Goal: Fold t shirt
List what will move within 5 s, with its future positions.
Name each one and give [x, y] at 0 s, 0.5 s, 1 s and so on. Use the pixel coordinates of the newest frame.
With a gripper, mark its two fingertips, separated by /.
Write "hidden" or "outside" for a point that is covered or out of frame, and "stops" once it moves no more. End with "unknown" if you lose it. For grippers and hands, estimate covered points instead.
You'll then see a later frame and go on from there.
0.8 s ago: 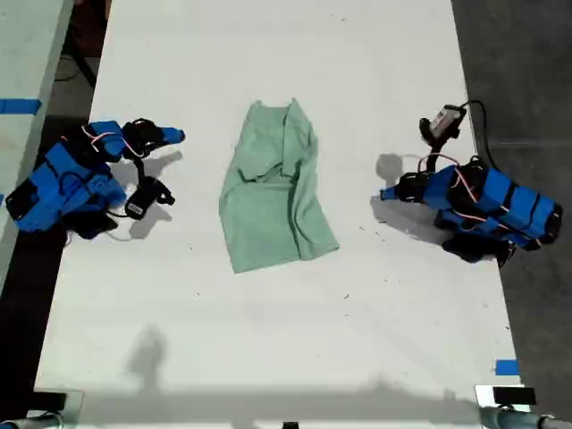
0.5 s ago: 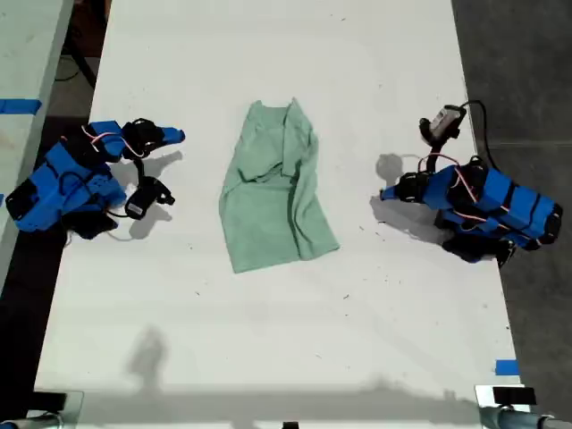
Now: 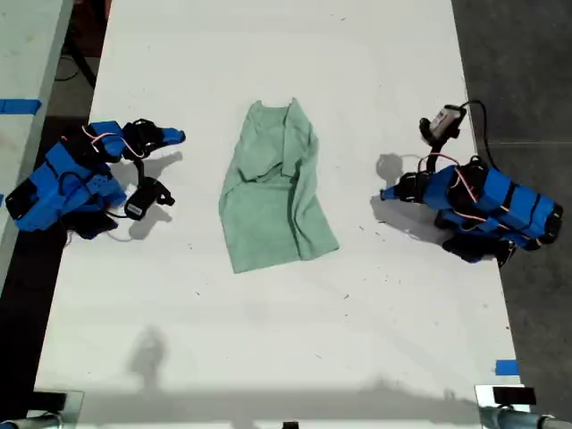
light green t-shirt: [273, 192] [273, 192] [273, 192] [265, 193] [257, 197] [257, 197] [262, 194] stops
robot's left gripper: [184, 145]/[184, 145] [201, 184]/[201, 183] [215, 245]/[231, 241] [214, 239]/[215, 239] [197, 234]/[197, 234] [234, 239]/[235, 239] [286, 231]/[304, 231] [251, 152]/[256, 151] [199, 158]/[199, 158] [194, 156]/[196, 154] [194, 157]/[196, 156]

